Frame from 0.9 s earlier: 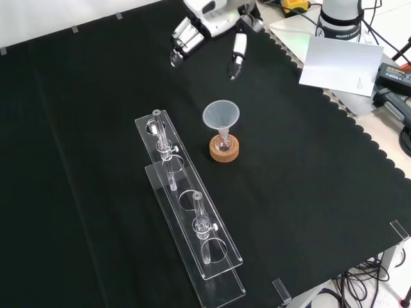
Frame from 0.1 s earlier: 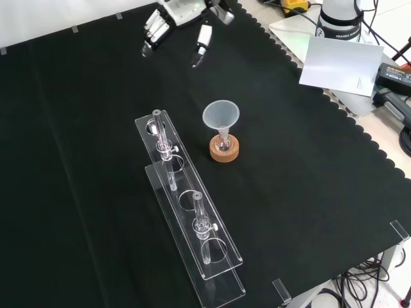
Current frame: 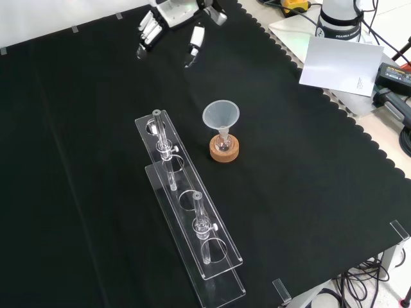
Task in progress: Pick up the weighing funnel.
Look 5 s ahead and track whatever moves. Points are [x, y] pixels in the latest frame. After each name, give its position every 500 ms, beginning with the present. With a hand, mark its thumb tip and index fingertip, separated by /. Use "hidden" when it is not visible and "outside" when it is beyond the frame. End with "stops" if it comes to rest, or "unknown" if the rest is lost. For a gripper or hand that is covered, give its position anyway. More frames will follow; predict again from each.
white five-fingered robot hand: [186, 67]/[139, 58] [181, 85]/[136, 80] [176, 103]/[132, 103] [173, 118]/[131, 123] [174, 126]/[133, 131] [175, 129]/[136, 134] [174, 130]/[137, 134] [173, 129]/[138, 134] [173, 129]/[139, 134] [172, 128]/[139, 134] [171, 124]/[140, 127]

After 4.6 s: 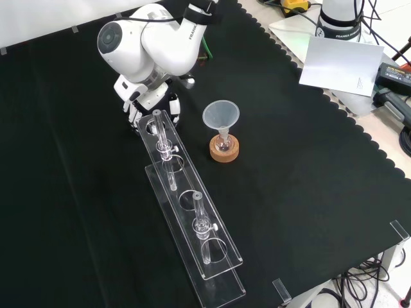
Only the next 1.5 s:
small clear glass weighing funnel: [153, 127] [154, 120] [154, 112] [155, 105]
white five-fingered robot hand: [172, 128]/[139, 133] [171, 121]/[140, 124] [169, 115]/[141, 115] [168, 108]/[142, 107]

